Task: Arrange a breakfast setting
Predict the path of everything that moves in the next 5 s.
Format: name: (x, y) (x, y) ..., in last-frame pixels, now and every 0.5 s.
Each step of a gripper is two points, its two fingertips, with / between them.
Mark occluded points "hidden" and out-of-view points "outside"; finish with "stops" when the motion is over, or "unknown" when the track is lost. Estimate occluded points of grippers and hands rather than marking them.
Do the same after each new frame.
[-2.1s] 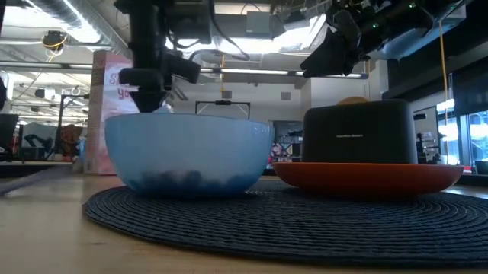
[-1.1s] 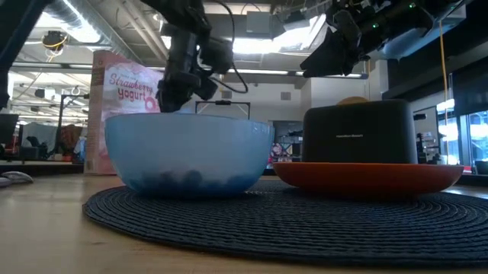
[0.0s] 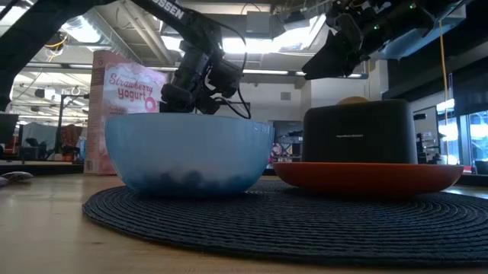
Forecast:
bagel half: (354, 116) (354, 116) (354, 116) (354, 116) (354, 116) (354, 116) (351, 116) (348, 115) (349, 115) (349, 111) (338, 77)
robot's left gripper: (158, 140)/(158, 140) (171, 128)/(171, 128) (201, 71)/(203, 69) (226, 15)/(227, 6) (228, 48)/(230, 37) (228, 49)/(233, 40) (231, 61)/(236, 54) (232, 60)/(237, 54) (232, 61)/(237, 55) (232, 62)/(237, 55) (235, 52)/(241, 46)
robot's right gripper: (303, 71)/(305, 78) (303, 71)/(305, 79) (305, 66)/(311, 70) (335, 75)/(342, 78) (345, 94)/(352, 97) (353, 104)/(359, 106) (350, 109)/(353, 110) (346, 106)/(351, 107) (347, 103)/(353, 104) (346, 106)/(348, 107) (339, 72)/(340, 73)

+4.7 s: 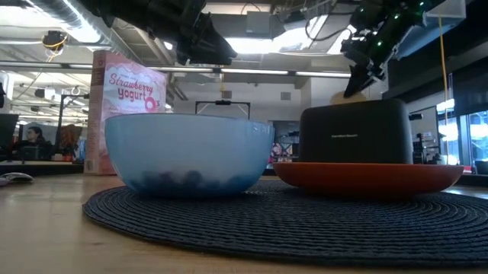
bagel half: (348, 108) (330, 57) (314, 35) (299, 10) (293, 22) (304, 47) (321, 75) (335, 119) hidden hidden hidden
robot's left gripper: (232, 62)/(237, 55) (242, 43)/(247, 35) (264, 37)/(271, 24) (277, 27)/(283, 10) (282, 32)/(283, 26) (280, 67)/(280, 64) (300, 85)/(301, 82) (313, 135)/(314, 131) (302, 128)/(308, 118) (204, 105)/(207, 106) (160, 114)/(162, 115)
robot's right gripper: (345, 98)/(346, 99) (333, 48)/(334, 49) (317, 16)/(317, 18) outside (297, 3)/(295, 6) outside/(292, 11) outside/(291, 11) outside/(291, 11) (293, 0)/(292, 14) (295, 15)/(296, 26) (295, 15)/(296, 27)

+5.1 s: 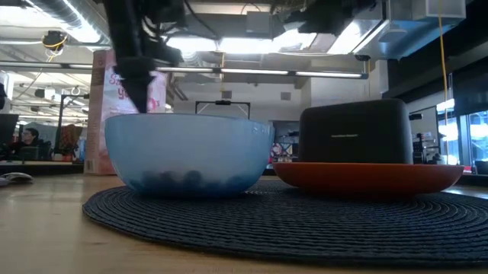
robot's left gripper: (144, 115)/(145, 117) (51, 88)/(46, 80) outside outside outside outside outside outside outside outside outside
robot's right gripper: (297, 20)/(298, 32) (303, 40)/(303, 50) (297, 28)/(297, 40) (295, 20)/(295, 34) (295, 20)/(295, 34) (296, 22)/(296, 36) (296, 22)/(296, 37) (296, 22)/(296, 37) (296, 22)/(296, 36) (286, 33)/(286, 47) outside/(278, 11)

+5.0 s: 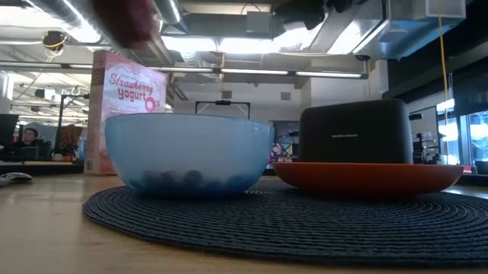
red apple: (124, 14) (231, 26) (268, 43) (269, 48) (271, 54) (273, 60) (287, 71) (322, 98) (352, 127) (362, 135) (362, 144)
robot's left gripper: outside (220, 5)/(220, 4) (257, 22)/(257, 21) (260, 21)/(260, 20) (264, 35)/(264, 35) (264, 35)/(264, 35) (243, 15)/(246, 10) (225, 28)/(228, 22) stops
robot's right gripper: outside/(278, 11) (272, 11)/(269, 25) (263, 23)/(267, 33) (259, 41)/(263, 49) (260, 39)/(263, 49) (261, 46)/(265, 54) (271, 59)/(275, 70) (312, 72)/(306, 86) (348, 112)/(335, 126) (361, 111)/(344, 127) (363, 124)/(343, 143)

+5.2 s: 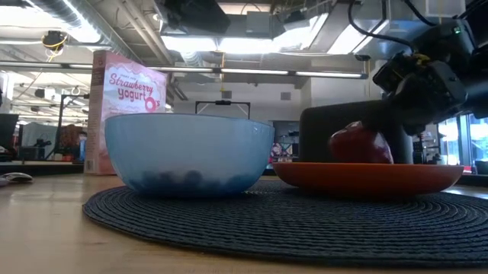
red apple: (361, 148) (348, 152) stops
spoon with lilac handle: (6, 180) (6, 180) (6, 180) (6, 180) (6, 180) (6, 180) (6, 180) (6, 180) (21, 180) (38, 180) (38, 180)
robot's left gripper: (226, 30)/(230, 25) (220, 40)/(224, 35) (189, 110)/(194, 109) (181, 120)/(185, 119) (201, 86)/(204, 84) (169, 82)/(169, 78) (76, 134)/(85, 135) (11, 152)/(26, 155) outside/(11, 187) (1, 177)/(23, 177) (8, 166)/(21, 164)
robot's right gripper: (361, 120)/(342, 140) (357, 101)/(343, 121) (326, 37)/(317, 60) (316, 67)/(315, 83) (332, 59)/(337, 74) (368, 8)/(370, 35) (360, 43)/(369, 57) (365, 76)/(375, 76) (370, 90)/(380, 87) stops

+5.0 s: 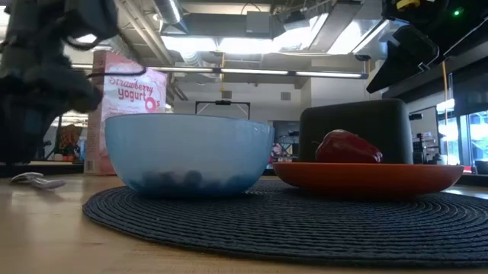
spoon with lilac handle: (38, 180) (38, 180) (32, 180) (12, 180) (14, 178) (25, 171) (37, 165) (62, 146) (141, 78) (217, 101) (255, 142)
robot's left gripper: (8, 166)/(21, 164) (69, 153)/(58, 153) (54, 175)/(34, 177) (37, 171)/(15, 173) (11, 156)/(21, 161) outside/(8, 192) (13, 192)/(14, 192) (77, 146)/(77, 146) (162, 75)/(162, 75) (232, 104)/(232, 104) (254, 144)/(254, 144)
robot's right gripper: (369, 89)/(379, 86) (369, 89)/(379, 86) (368, 89)/(379, 86) (369, 89)/(379, 86) (367, 88)/(378, 85) (368, 88)/(378, 85) (368, 88)/(378, 85) (369, 89)/(378, 86) (365, 83)/(375, 83) (355, 55)/(364, 60) (356, 56)/(365, 61)

